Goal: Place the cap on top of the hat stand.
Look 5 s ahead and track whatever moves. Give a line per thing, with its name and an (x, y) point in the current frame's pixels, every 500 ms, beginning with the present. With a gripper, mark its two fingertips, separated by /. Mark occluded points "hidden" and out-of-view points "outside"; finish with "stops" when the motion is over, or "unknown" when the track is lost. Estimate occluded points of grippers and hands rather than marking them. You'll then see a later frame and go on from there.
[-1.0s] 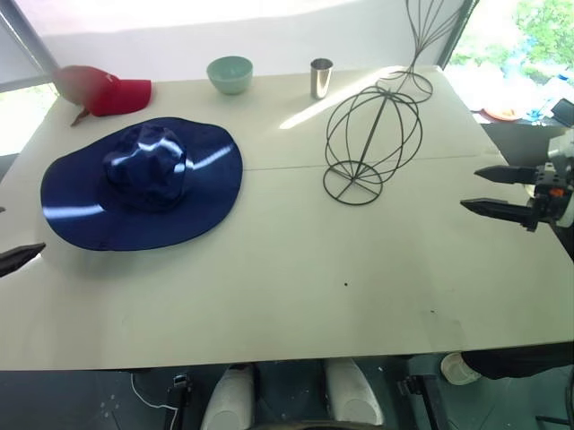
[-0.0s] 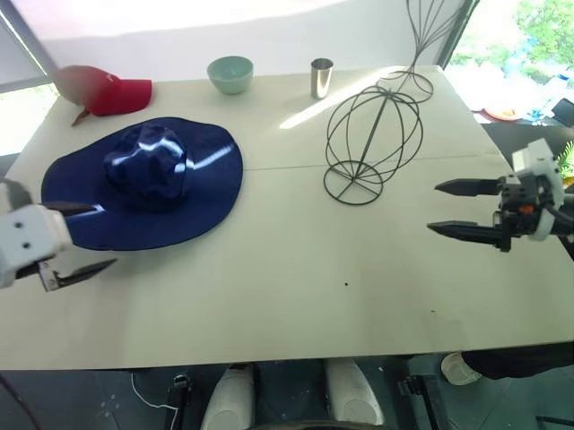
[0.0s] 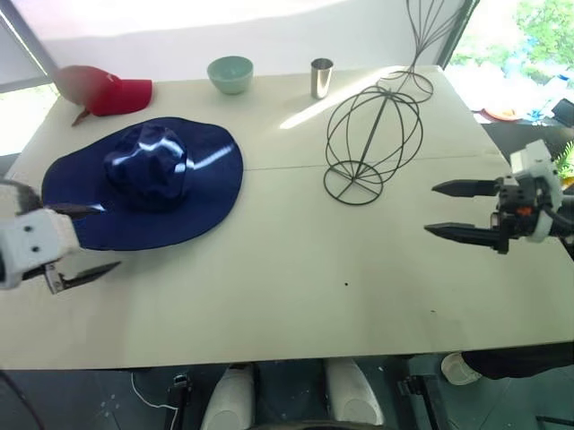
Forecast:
navy blue wide-brimmed hat: (144, 184) (150, 180) (158, 174) (201, 142) (290, 78) (378, 61) (403, 125) (398, 152) (390, 153) (386, 155) (381, 157)
left gripper: (102, 210)/(122, 262) (145, 219)/(154, 260) (154, 200)/(159, 223) (187, 160)/(190, 169) (260, 69)/(263, 77) (338, 43)/(340, 52) (360, 135)/(357, 142) (349, 175)/(347, 181) (333, 184)/(332, 193) (291, 166)/(296, 191) (250, 148)/(261, 189)
right gripper: (431, 188)/(423, 227) (418, 189)/(408, 231) (419, 184)/(405, 225) (439, 178)/(421, 218) (486, 170)/(459, 206) (528, 165)/(495, 197) (544, 172)/(508, 200) (548, 200)/(511, 226) (545, 208)/(509, 234) (506, 212)/(471, 246) (466, 217)/(432, 257)

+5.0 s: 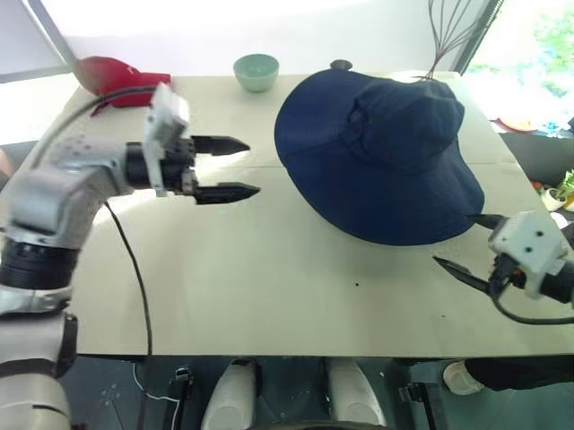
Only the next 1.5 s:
right gripper: (466, 217)/(432, 257) (446, 205)/(415, 240) (439, 209)/(438, 215) (453, 191)/(444, 216)

